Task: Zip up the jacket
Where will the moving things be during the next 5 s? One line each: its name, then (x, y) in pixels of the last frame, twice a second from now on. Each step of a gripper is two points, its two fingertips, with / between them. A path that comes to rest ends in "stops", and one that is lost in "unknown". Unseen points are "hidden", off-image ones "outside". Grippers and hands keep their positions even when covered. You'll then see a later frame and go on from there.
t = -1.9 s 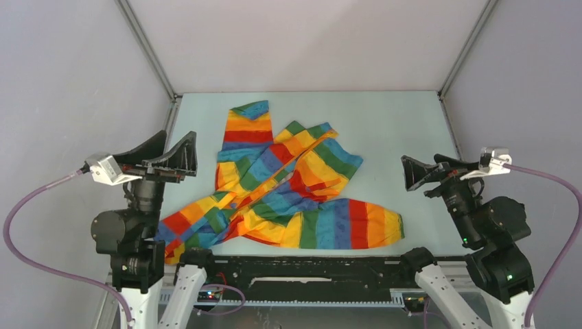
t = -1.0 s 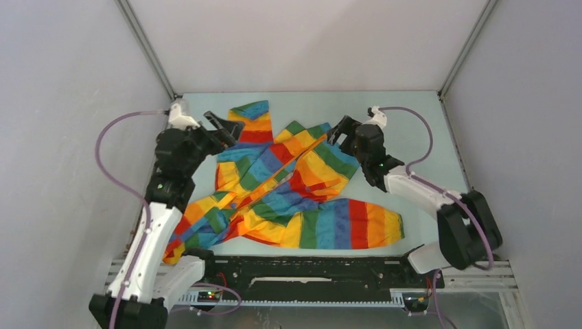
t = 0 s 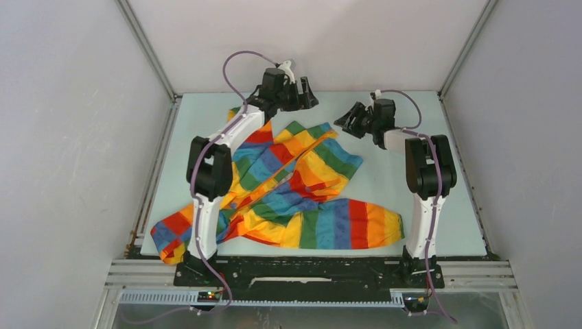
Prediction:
robot's left gripper: (301, 105)/(317, 102) (313, 125)/(328, 120) (313, 133)/(318, 132) (310, 133)/(310, 133) (304, 134)/(304, 134) (302, 133)/(302, 133) (300, 138)/(300, 138) (299, 130)/(310, 129) (305, 128)/(316, 125) (318, 130)/(323, 127) (320, 134)/(326, 132)
robot's right gripper: (336, 123)/(343, 128) (337, 145)/(344, 150) (336, 148)/(342, 152) (342, 139)/(349, 144) (321, 152)/(330, 157) (304, 199)/(310, 201) (312, 209)/(318, 211) (327, 144)/(334, 149) (329, 135)/(334, 140) (338, 139)/(344, 143) (338, 147)/(344, 152)

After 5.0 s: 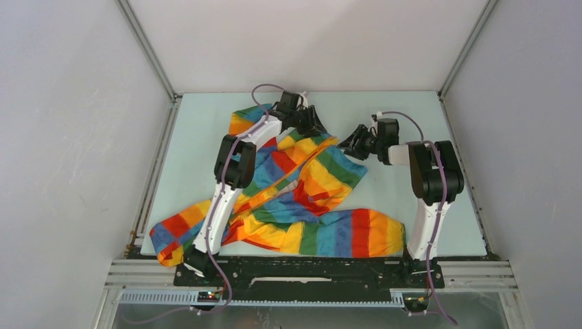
robot's left gripper: (322, 135)/(326, 132) (333, 130)/(333, 130) stops
robot's right gripper: (338, 147)/(344, 152) (341, 142)/(348, 149) (340, 134)/(344, 143) (343, 131)/(347, 136) (339, 130)/(343, 136) (339, 128)/(341, 131) (340, 130)/(340, 130) (340, 129)/(340, 129) (340, 128)/(340, 128) (342, 136)/(345, 141) (340, 134)/(342, 137)

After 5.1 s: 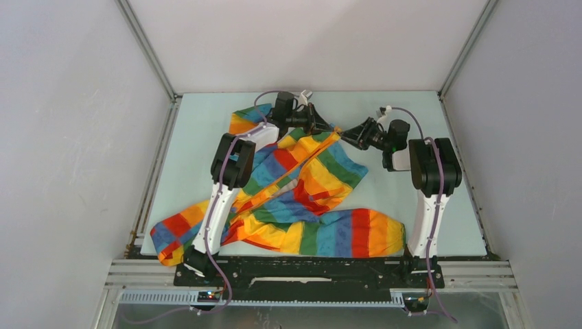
robot's right gripper: (340, 134)/(342, 137) (339, 133)/(340, 135) (338, 133)/(339, 135) (337, 125)/(337, 126) (334, 118)/(335, 120) (346, 134)/(348, 138) (338, 141)/(340, 145) (338, 145)/(342, 149) (338, 143)/(342, 147) (336, 143)/(339, 146) (335, 142)/(336, 142)

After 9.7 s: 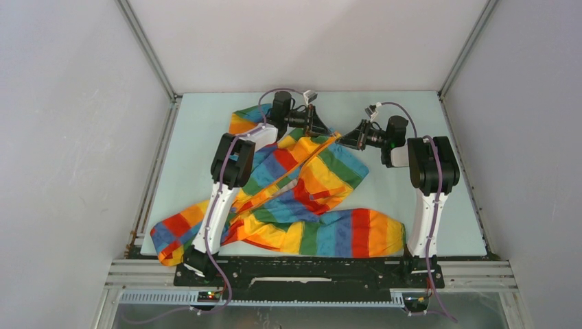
robot's left gripper: (332, 135)/(332, 135) (333, 135)/(333, 135) (333, 138)/(333, 138) (332, 138)/(332, 138) (333, 138)/(333, 138) (334, 137)/(334, 137) (336, 137)/(336, 137) (331, 133)/(331, 133) (321, 147)/(321, 147) (321, 146)/(321, 146) (323, 139)/(323, 139)
robot's right gripper: (336, 141)/(336, 141) (337, 141)/(337, 141) (337, 141)/(337, 141) (337, 142)/(337, 142) (338, 141)/(338, 141) (338, 142)/(338, 142) (336, 144)/(336, 144) (337, 154)/(337, 154) (330, 151)/(330, 151) stops

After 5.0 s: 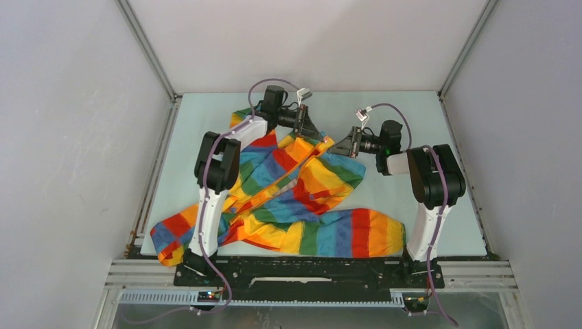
robot's left gripper: (323, 139)/(323, 139) (323, 141)/(323, 141) (323, 142)/(323, 142) (324, 142)/(324, 142) (323, 145)/(323, 145) (322, 147)/(322, 147) (321, 153)/(321, 153) (324, 152)/(324, 152) (324, 151)/(324, 151) (313, 152)/(322, 151) (312, 151)/(318, 148)

